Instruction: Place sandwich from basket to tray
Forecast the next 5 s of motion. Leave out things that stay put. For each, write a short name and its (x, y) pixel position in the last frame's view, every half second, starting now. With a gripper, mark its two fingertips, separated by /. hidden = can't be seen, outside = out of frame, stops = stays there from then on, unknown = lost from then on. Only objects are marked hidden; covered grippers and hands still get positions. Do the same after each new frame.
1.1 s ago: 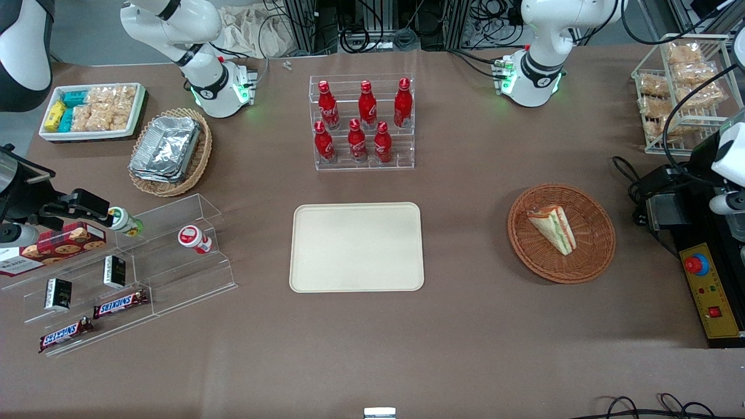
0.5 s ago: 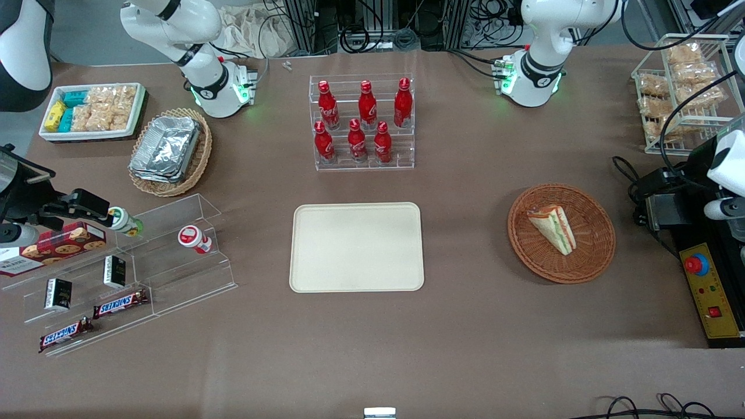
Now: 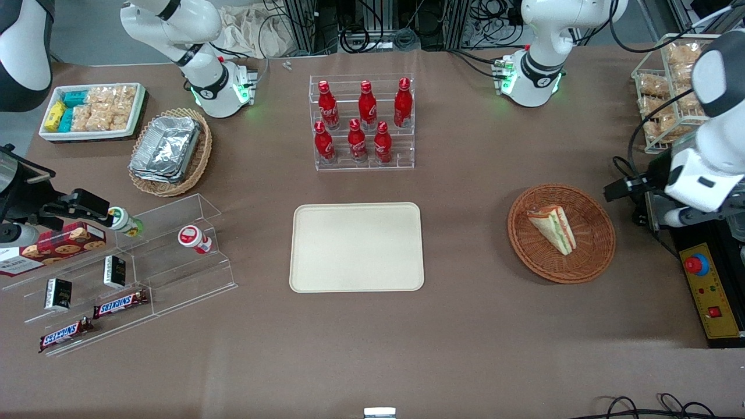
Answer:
wrapped triangular sandwich: (554, 228) (554, 228) (554, 228) (554, 228) (554, 228) (561, 227) (588, 214) (581, 211) (523, 219) (464, 227) (434, 233)
gripper: (608, 198)/(648, 188) (559, 212)/(591, 196) (552, 216)/(578, 197) (544, 224)/(568, 205) (541, 227)/(560, 211) (552, 221)/(557, 216) (596, 201)/(600, 197) (575, 197)/(581, 194) (494, 185)/(500, 183) (450, 198)/(455, 197) (411, 215)/(416, 215)

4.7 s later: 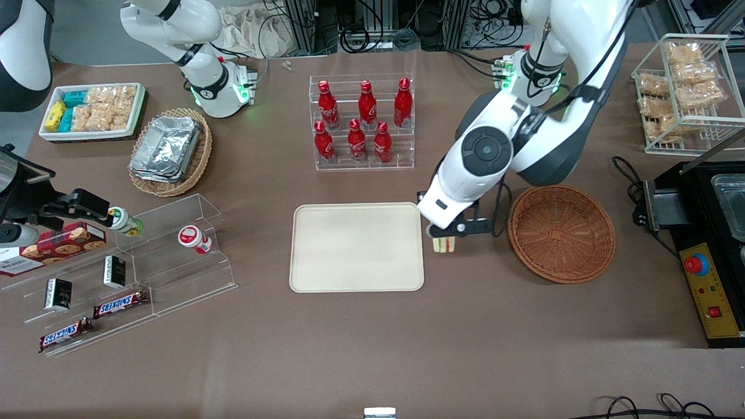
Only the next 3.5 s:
wrapped triangular sandwich: (443, 229) (428, 235) (413, 240) (406, 242) stops
gripper: (438, 206)/(443, 206) (405, 217)/(410, 217) (406, 226)/(410, 226) (399, 231)/(415, 230) (420, 224)/(455, 215) (490, 223)/(529, 212) (570, 211)/(616, 208) (608, 207)/(656, 207)

